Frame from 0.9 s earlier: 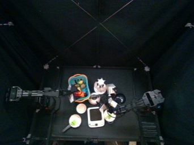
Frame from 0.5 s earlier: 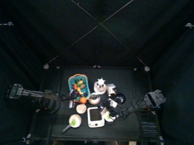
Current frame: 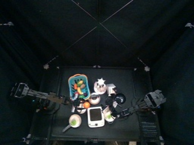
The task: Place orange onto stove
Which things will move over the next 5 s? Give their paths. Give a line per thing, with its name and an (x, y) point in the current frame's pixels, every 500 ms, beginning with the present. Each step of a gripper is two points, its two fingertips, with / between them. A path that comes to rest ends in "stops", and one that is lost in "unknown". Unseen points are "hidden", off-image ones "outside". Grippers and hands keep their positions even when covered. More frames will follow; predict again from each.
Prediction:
orange: (87, 105) (92, 109) (94, 111) (96, 109) (96, 109) (95, 108) (96, 105) (98, 104) hidden hidden hidden
left gripper: (87, 102)/(85, 108) (92, 106)/(90, 112) (95, 108)/(92, 113) (96, 106)/(95, 112) (96, 106)/(95, 112) (95, 106)/(95, 111) (94, 104)/(98, 108) (95, 105)/(100, 109) (93, 110)/(98, 114) (93, 112)/(98, 116) (92, 113)/(97, 117)
right gripper: (105, 101)/(112, 98) (107, 101)/(115, 98) (108, 102)/(116, 99) (108, 102)/(116, 99) (109, 102)/(116, 99) (109, 102)/(116, 99) (109, 102)/(116, 99) (109, 103)/(116, 99) stops

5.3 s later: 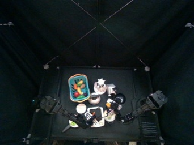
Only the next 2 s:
left gripper: (92, 113)/(97, 117) (91, 111)/(98, 117) (91, 108)/(99, 114) (90, 101)/(98, 107) (83, 92)/(91, 98)

